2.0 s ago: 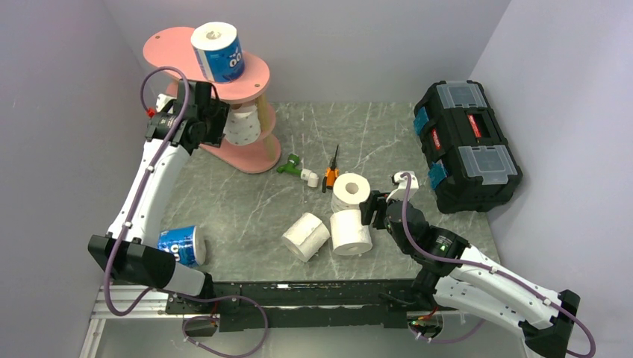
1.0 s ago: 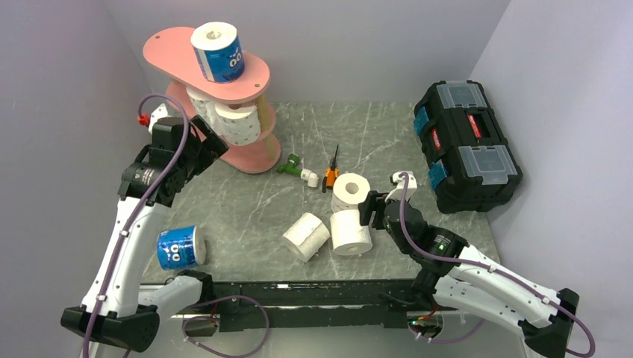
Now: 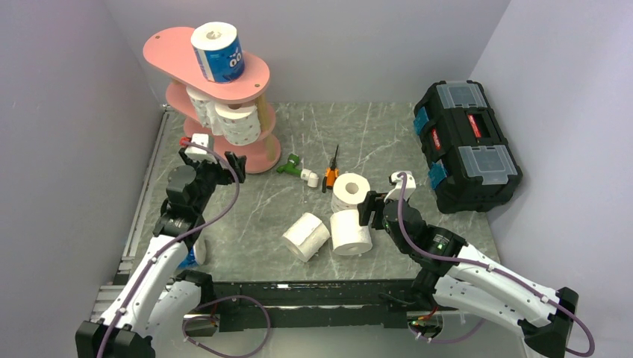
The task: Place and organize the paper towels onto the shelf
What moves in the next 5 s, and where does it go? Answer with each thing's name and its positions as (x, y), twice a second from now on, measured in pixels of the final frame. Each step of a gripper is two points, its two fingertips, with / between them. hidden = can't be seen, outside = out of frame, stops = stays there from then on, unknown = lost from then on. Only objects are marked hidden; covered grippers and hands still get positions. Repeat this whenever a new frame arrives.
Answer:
robot's left gripper: (215, 153)/(244, 156) (217, 143)/(247, 148) (217, 139)/(246, 143) (214, 135)/(244, 136) (212, 132)/(242, 131) (210, 129)/(239, 127) (201, 130)/(230, 125) (195, 130)/(225, 125) (220, 134)/(250, 134) (223, 124)/(252, 123) (224, 120)/(253, 118)

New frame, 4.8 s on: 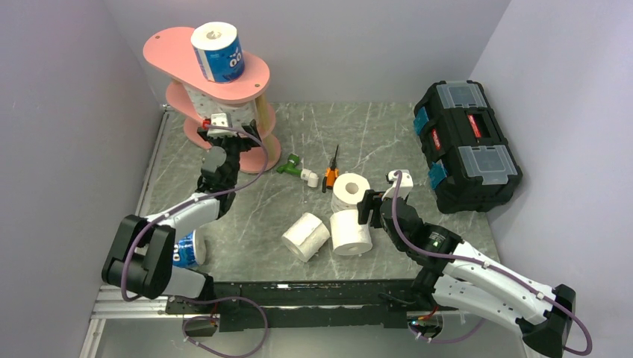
white dotted paper roll: (236, 112) (235, 110) (233, 108) (231, 106) (228, 105) stops
white dotted paper roll: (205, 100) (205, 100) (203, 98) (200, 96) (197, 93) (195, 91) stops
robot's left gripper: (225, 122)/(254, 120) (222, 121)/(251, 117) (213, 121)/(242, 115) (205, 121)/(234, 113) (202, 120)/(230, 111) (196, 119)/(224, 109) (195, 119)/(223, 109) (176, 133)/(205, 119) (151, 173)/(180, 152) (229, 201)/(251, 197) (241, 215)/(262, 208)
robot's right gripper: (359, 203)/(381, 202) (359, 203)/(381, 202) (359, 203)/(381, 202) (359, 204)/(381, 203) (360, 204)/(382, 203) (360, 204)/(382, 203) (361, 203)/(383, 202) (361, 203)/(383, 202) (361, 203)/(383, 202) (356, 203)/(379, 203) (368, 180)/(391, 188)

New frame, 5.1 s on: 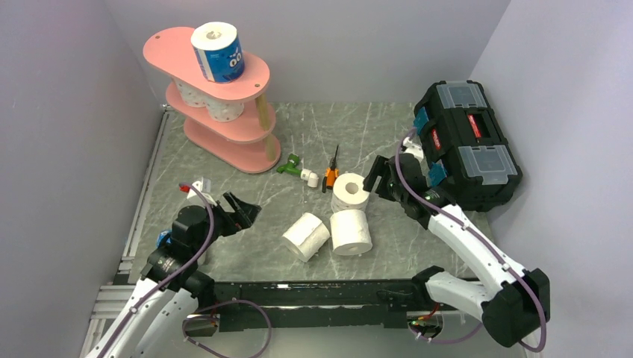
white dotted paper roll: (350, 195) (350, 195) (350, 195) (322, 187) (293, 179) (267, 201) (262, 213) stops
robot's left gripper: (237, 213)/(259, 206) (230, 214)/(252, 206) (230, 218)/(252, 210) (225, 221)/(248, 212) (199, 224)/(220, 208) (193, 228)/(212, 210) (195, 229)/(214, 210) (200, 231)/(218, 212) (217, 228)/(237, 210) (237, 218)/(258, 206) (239, 216)/(261, 204)
robot's right gripper: (365, 181)/(388, 188) (356, 188)/(377, 194) (357, 189)/(370, 193) (363, 184)/(373, 187) (304, 164)/(314, 162) (266, 194)/(275, 188) (261, 207)/(269, 199) (256, 208)/(276, 193) (322, 165)/(354, 163) (378, 193)/(407, 203) (374, 195)/(402, 204)

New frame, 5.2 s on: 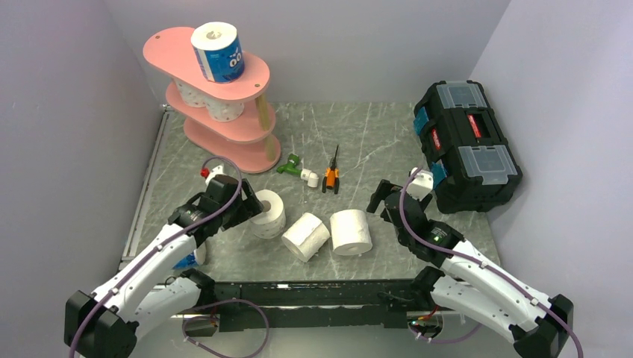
white dotted paper roll: (265, 214) (265, 214) (264, 214) (256, 204) (220, 143) (231, 127) (234, 127) (235, 129) (236, 128) (237, 125) (238, 123)
robot's left gripper: (239, 217)/(262, 206) (242, 217)/(258, 207) (247, 214)/(256, 208) (238, 208)/(246, 202) (203, 155)/(209, 146) (214, 136)/(220, 127) (216, 135)/(221, 126) (218, 136)/(223, 126) (219, 133)/(223, 124) (221, 128)/(225, 119) (222, 128)/(226, 117)

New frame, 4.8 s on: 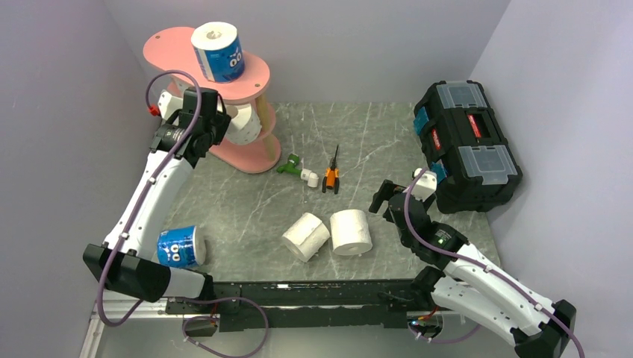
robot's left gripper: (222, 127)/(226, 118) (223, 124)/(229, 110) (223, 126)/(230, 109) (201, 138)/(218, 110) (198, 149)/(229, 143) (219, 150)/(234, 149) (230, 143)/(241, 143) (236, 141)/(246, 140) (236, 136)/(246, 135) (235, 133)/(244, 132) (235, 129)/(244, 128)

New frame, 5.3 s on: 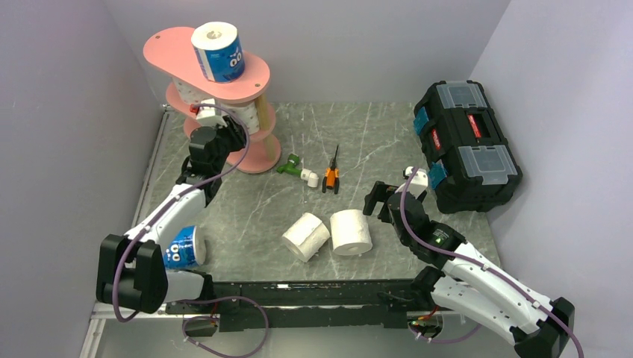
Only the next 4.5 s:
robot's left gripper: (236, 127)/(245, 126) (236, 126)/(245, 124) (235, 126)/(244, 124) (235, 125)/(244, 122) (235, 124)/(244, 121) (232, 133)/(243, 129) (172, 167)/(197, 147) (181, 185)/(204, 165) (193, 202)/(213, 183) (195, 205)/(214, 186)
robot's right gripper: (367, 196)/(396, 201) (367, 196)/(396, 201) (367, 196)/(396, 201) (367, 196)/(396, 202) (368, 198)/(397, 203) (368, 198)/(397, 203) (353, 184)/(381, 190) (331, 129)/(353, 139) (319, 85)/(328, 96) (292, 95)/(298, 106)

